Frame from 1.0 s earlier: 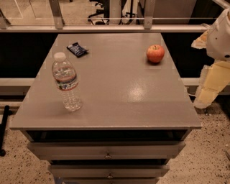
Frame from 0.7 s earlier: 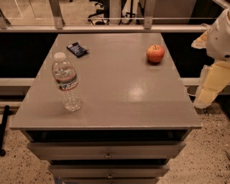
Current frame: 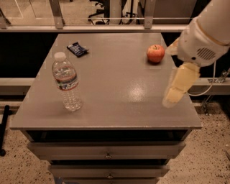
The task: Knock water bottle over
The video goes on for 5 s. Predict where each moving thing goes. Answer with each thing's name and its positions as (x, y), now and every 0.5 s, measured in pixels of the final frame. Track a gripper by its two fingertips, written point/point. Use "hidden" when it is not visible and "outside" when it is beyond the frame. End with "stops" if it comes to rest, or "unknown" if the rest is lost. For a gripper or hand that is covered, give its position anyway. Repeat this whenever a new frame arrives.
clear plastic water bottle: (67, 82) (67, 82) (67, 82) (67, 82) (67, 82) (67, 82) (67, 81) (67, 79) (71, 74) (79, 67) (84, 60)
robot gripper: (167, 105)/(166, 51) (122, 105)/(131, 54) (106, 104)/(119, 54) (100, 106)/(114, 56) (85, 110)/(101, 61) (69, 113)/(87, 67) (61, 107)/(78, 70) (57, 97)/(72, 73) (61, 87)/(70, 72) (72, 81)/(79, 67) (80, 77)/(86, 64)

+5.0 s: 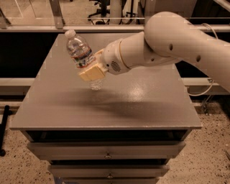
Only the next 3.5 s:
clear plastic water bottle: (84, 60) (90, 68) (91, 77) (91, 83) (91, 87) (90, 87) (89, 89) (90, 89)
robot gripper: (80, 77)/(86, 64) (90, 83)/(93, 70) (94, 91)/(96, 76) (95, 96)/(96, 80) (95, 101)/(96, 83) (95, 108)/(96, 75) (98, 111)/(101, 72) (110, 107)/(116, 66)

